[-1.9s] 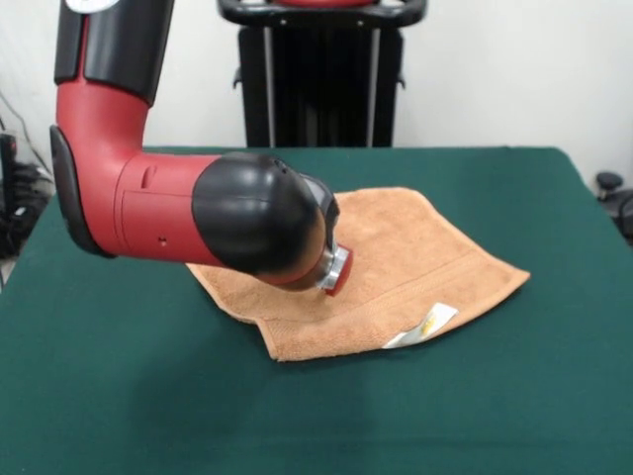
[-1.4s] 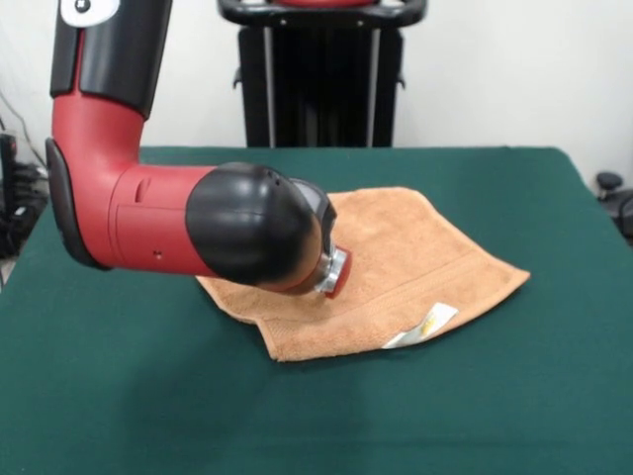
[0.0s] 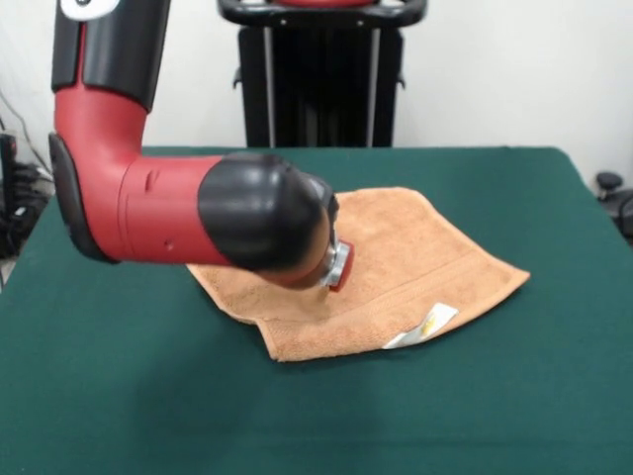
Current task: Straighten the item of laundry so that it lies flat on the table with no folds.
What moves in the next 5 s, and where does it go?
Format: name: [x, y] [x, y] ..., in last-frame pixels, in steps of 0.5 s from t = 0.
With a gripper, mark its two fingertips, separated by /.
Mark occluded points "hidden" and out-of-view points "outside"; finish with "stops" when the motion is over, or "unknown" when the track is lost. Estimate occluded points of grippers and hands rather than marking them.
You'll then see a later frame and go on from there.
gripper: [334, 280]/[302, 269] [333, 276]/[299, 268] [333, 229]/[296, 221] [328, 226]/[290, 218] [329, 276]/[292, 269] [328, 303]/[294, 296] [326, 305]/[292, 297] [324, 307]/[291, 298] [323, 307]/[289, 298] [294, 302]/[259, 292] [246, 270]/[206, 258]

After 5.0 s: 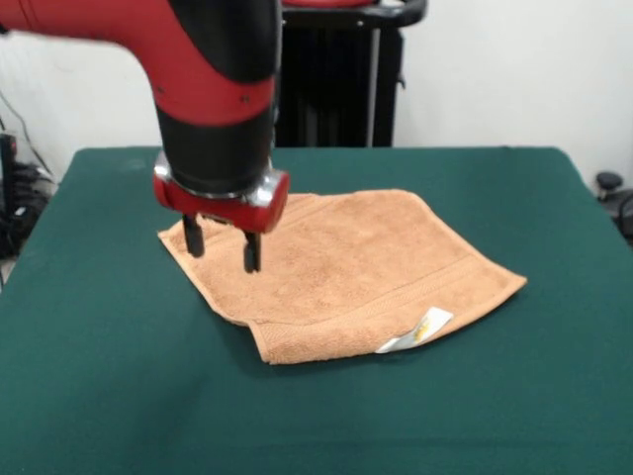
gripper: [246, 270]/[206, 258] [253, 243]/[211, 231] [337, 191]/[294, 182] [397, 178]/[355, 173] [373, 222]/[333, 217] [325, 230]/[288, 223] [283, 257]/[250, 248] [293, 281]/[261, 273] [293, 283]/[261, 275] [290, 285]/[258, 276] [286, 288]/[254, 278]

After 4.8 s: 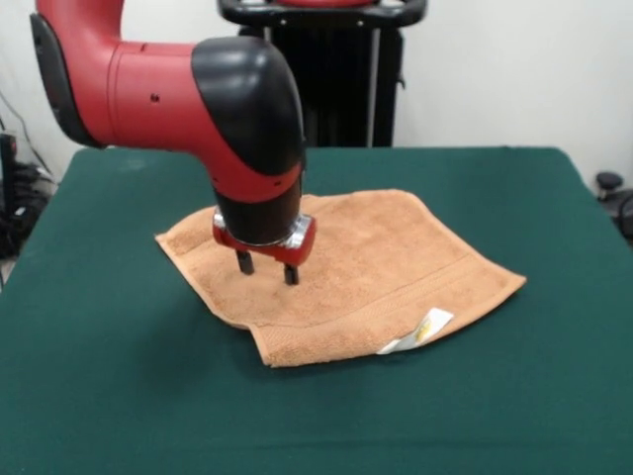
orange towel: [332, 273] [322, 280] [297, 295] [276, 305] stops
gripper: [288, 286]/[256, 277] [278, 294]/[246, 284] [245, 312]/[212, 302] [204, 323]/[170, 314] [219, 324]/[182, 316] [277, 287]/[239, 281] [298, 261]/[261, 255] [299, 257]/[263, 251] [323, 259]/[288, 254] [358, 228]/[325, 224] [383, 188]/[350, 184]

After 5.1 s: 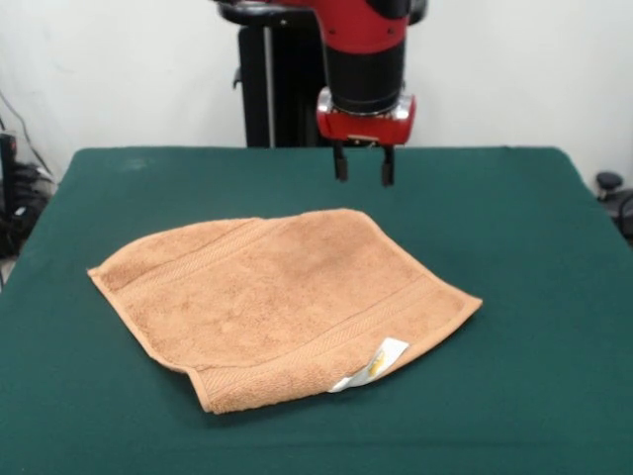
gripper: [384, 185]/[352, 181] [385, 191]/[352, 187] [388, 218]/[357, 214] [388, 230]/[358, 225] [388, 230]/[358, 225] [387, 232]/[358, 226] [387, 233]/[358, 226] [387, 233]/[358, 226] [387, 233]/[358, 226] [387, 233]/[358, 226] [357, 227]/[357, 227]

